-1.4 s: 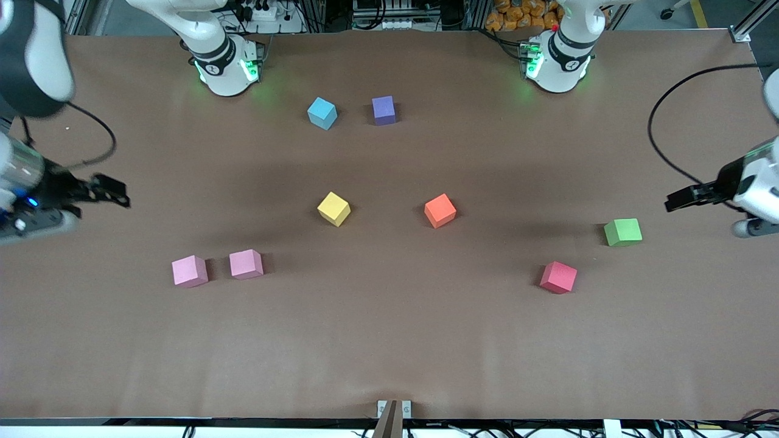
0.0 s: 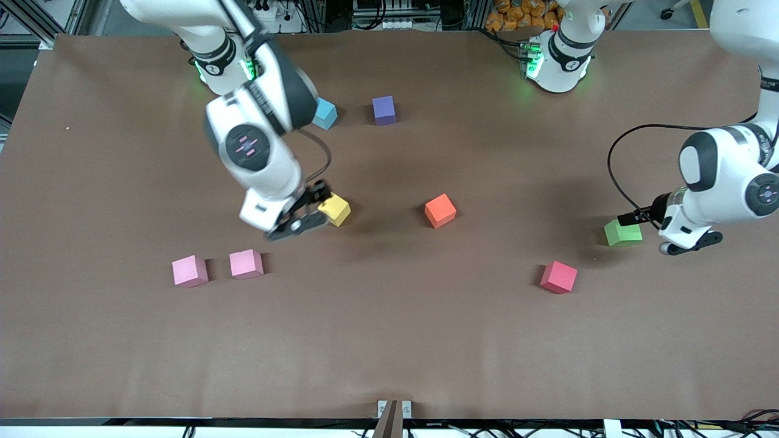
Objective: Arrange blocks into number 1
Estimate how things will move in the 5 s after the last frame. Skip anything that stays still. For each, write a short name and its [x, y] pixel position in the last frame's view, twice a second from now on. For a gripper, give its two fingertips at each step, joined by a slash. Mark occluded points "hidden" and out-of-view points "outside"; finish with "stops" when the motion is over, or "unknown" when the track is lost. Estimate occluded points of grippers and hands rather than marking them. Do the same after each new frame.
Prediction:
purple block: [383, 111] [383, 111] hidden hidden hidden [385, 112] [386, 113] [388, 113] [391, 129] [393, 141] [394, 144]
green block: [623, 232] [623, 232] [623, 232] [623, 233] [622, 233] [622, 234] [596, 223] [567, 212] [543, 213] [504, 212] [493, 215]
robot's left gripper: [622, 220]/[653, 210] [618, 224]/[650, 216] [616, 228]/[648, 220] [616, 233]/[647, 225] [613, 237]/[642, 229] [617, 237]/[635, 233] [631, 225]/[649, 219] [566, 217]/[582, 207] [536, 216]/[553, 205] [499, 216]/[516, 205] [488, 220]/[505, 210]
robot's right gripper: [284, 215]/[320, 203] [328, 166]/[361, 156] [357, 128]/[387, 116] [362, 120]/[390, 110] [366, 109]/[394, 102] [369, 104]/[397, 96] [369, 109]/[397, 101] [377, 112]/[393, 107] [380, 127]/[398, 126] [384, 136]/[401, 136] [386, 141]/[403, 141]

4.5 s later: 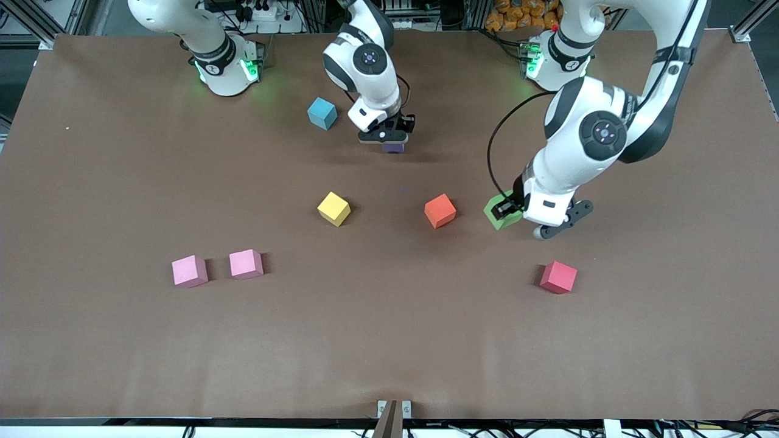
green block: [504, 212] [493, 215] [478, 209] [442, 200] [444, 213] hidden hidden hidden [396, 155] stops
robot's left gripper: [498, 216]/[516, 205] [488, 220]/[505, 210] [473, 213]/[491, 204] [434, 205]/[452, 196] [436, 217]/[454, 207] [399, 191]/[416, 182] [380, 169]/[398, 163] [384, 164]/[402, 158] [385, 154]/[404, 149] [379, 154]/[407, 146] [385, 157]/[414, 147]
robot's right gripper: [384, 136]/[401, 136] [386, 141]/[403, 141] [380, 141]/[408, 141] [379, 151]/[410, 151] [314, 189]/[347, 191] [247, 231]/[280, 229] [259, 235]/[292, 234] [289, 211]/[317, 226] [307, 196]/[331, 215] stops

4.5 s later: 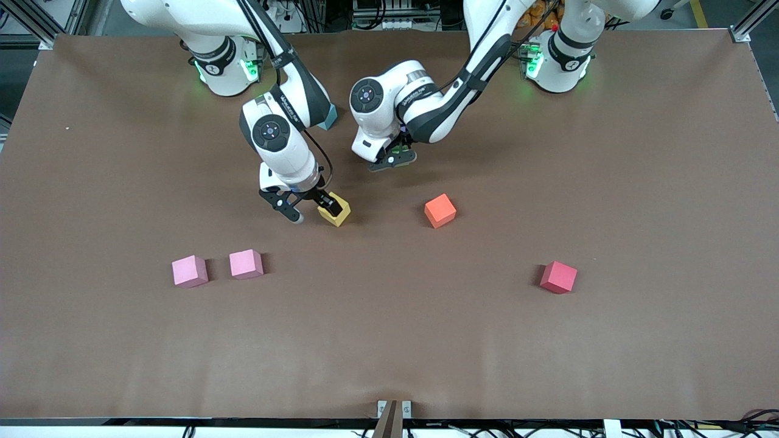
yellow block: [333, 209] [333, 209] [333, 209] [334, 211] [335, 213] [355, 204] [377, 193] [396, 185] [403, 183] stops
robot's left gripper: [379, 154]/[407, 146] [385, 157]/[414, 147] [431, 201]/[460, 187] [439, 207]/[467, 193] [430, 215]/[458, 202] [432, 219]/[459, 205] [437, 224]/[463, 209] [441, 229]/[466, 214] [438, 229]/[462, 214] [436, 229]/[460, 214] [427, 224]/[451, 210]
robot's right gripper: [310, 195]/[334, 213] [312, 196]/[335, 214] [322, 191]/[346, 207] [320, 194]/[344, 210] [327, 204]/[343, 213] [348, 202]/[366, 206] [370, 189]/[388, 189] [387, 177]/[405, 177] stops

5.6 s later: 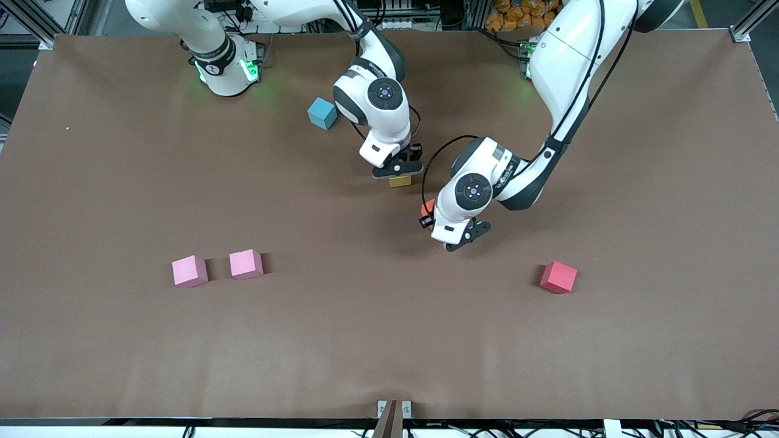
orange block: [436, 212] [438, 225] [436, 230] [438, 232] [438, 233] [425, 220] [400, 192] [400, 188] stops
robot's left gripper: [429, 222]/[446, 212] [431, 235]/[449, 224] [430, 239]/[448, 228] [429, 240]/[447, 229] [440, 248]/[457, 236] [415, 229]/[433, 218] [393, 205]/[411, 197] [392, 196]/[411, 189] [389, 191]/[408, 185] [388, 192]/[416, 182] [410, 221]/[439, 206]
robot's right gripper: [389, 169]/[406, 167] [391, 165]/[408, 162] [388, 163]/[409, 161] [385, 163]/[416, 160] [325, 201]/[359, 206] [229, 253]/[265, 253] [221, 279]/[256, 270] [222, 277]/[255, 268] [224, 272]/[257, 264] [227, 271]/[257, 263] [235, 272]/[257, 266]

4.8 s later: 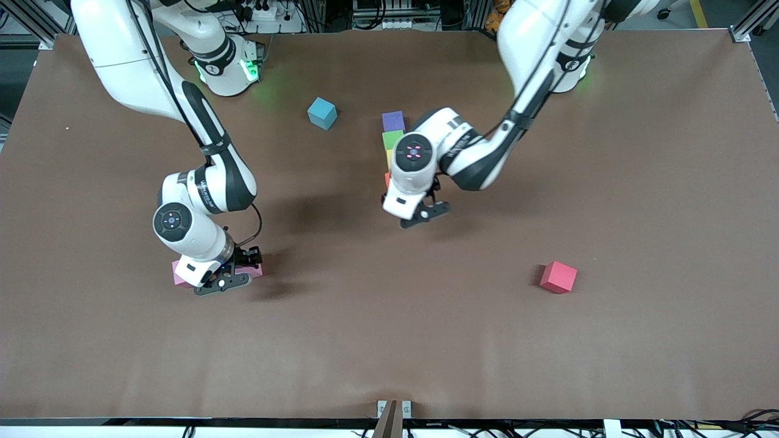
pink block: [246, 264] [270, 264] hidden hidden hidden hidden hidden hidden hidden hidden [402, 203]
robot's left gripper: [395, 206]/[425, 194] [447, 249]/[474, 227] [539, 276]/[564, 249] [585, 276]/[617, 255] [662, 257]/[707, 248] [698, 218]/[751, 214] [683, 181]/[736, 179] [672, 172]/[723, 170] [669, 170]/[720, 169] [663, 169]/[713, 167] [659, 168]/[709, 167]
robot's right gripper: [233, 271]/[254, 266] [256, 271]/[277, 265] [331, 241]/[352, 236] [381, 207]/[401, 202] [388, 209]/[407, 204] [390, 206]/[409, 202] [393, 205]/[412, 201] [389, 205]/[419, 200] [372, 214]/[405, 212] [250, 244]/[289, 241] [143, 255]/[185, 255]

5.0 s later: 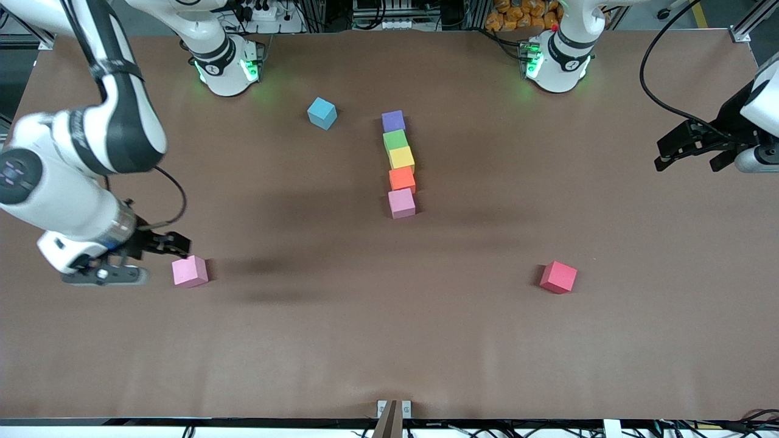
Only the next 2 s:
robot's left gripper: [659, 168]/[709, 167] [658, 167]/[709, 166] [660, 164]/[711, 163] [673, 160]/[725, 158] [674, 160]/[726, 159]
robot's right gripper: [144, 255]/[186, 255] [106, 216]/[152, 215] [60, 176]/[113, 169] [36, 159]/[93, 152] [36, 159]/[93, 152]

